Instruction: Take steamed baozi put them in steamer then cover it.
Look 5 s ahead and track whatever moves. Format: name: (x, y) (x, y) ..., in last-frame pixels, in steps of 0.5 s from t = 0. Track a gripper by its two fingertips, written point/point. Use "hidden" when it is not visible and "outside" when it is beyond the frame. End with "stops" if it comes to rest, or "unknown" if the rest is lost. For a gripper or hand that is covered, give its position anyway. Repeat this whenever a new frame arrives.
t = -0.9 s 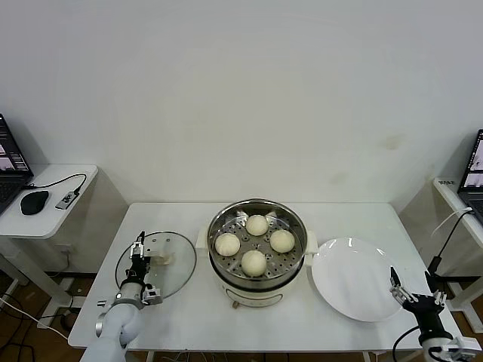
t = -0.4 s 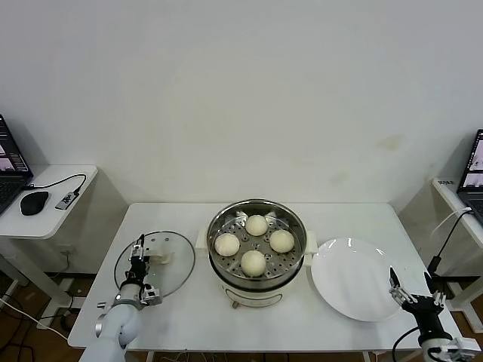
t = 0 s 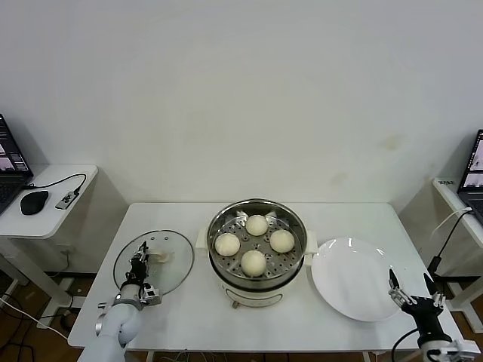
glass lid with cream handle: (153, 264) (151, 265) (138, 267) (125, 260) (148, 245) (197, 225) (246, 223) (263, 229) (259, 237) stops
robot's left gripper: (146, 241)/(148, 247) (144, 243)/(144, 245) (130, 240)/(131, 242) (104, 235)/(105, 237) (125, 216)/(127, 218) (183, 194)/(184, 196) (236, 187)/(237, 189) (256, 195)/(256, 197) (254, 203)/(255, 205) (251, 206)/(251, 208) (251, 208)/(252, 210)
robot's right gripper: (420, 272)/(388, 267) (417, 272)/(385, 267) (413, 269)/(381, 263) (408, 271)/(377, 264) (415, 274)/(383, 266) (423, 278)/(391, 269) stops

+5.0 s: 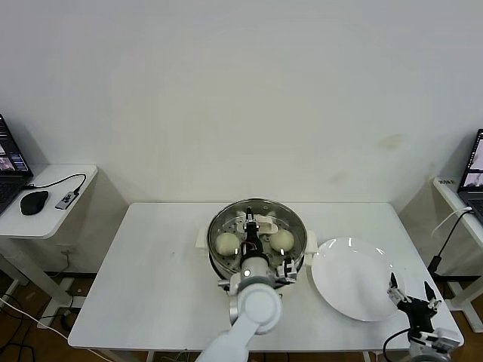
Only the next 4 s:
robot's left gripper: (251, 208)/(252, 210) (254, 210)/(254, 212) (256, 207)/(258, 222) (246, 208)/(253, 232) (216, 202)/(236, 225) (170, 223)/(202, 236) (146, 273)/(179, 279) (143, 293)/(175, 298) (144, 298)/(177, 304)
robot's right gripper: (423, 281)/(391, 271) (422, 281)/(390, 271) (423, 280)/(392, 271) (426, 280)/(394, 271) (413, 273)/(381, 267) (386, 275)/(355, 273) (372, 286)/(341, 287) (366, 294)/(335, 297) (372, 291)/(340, 293)

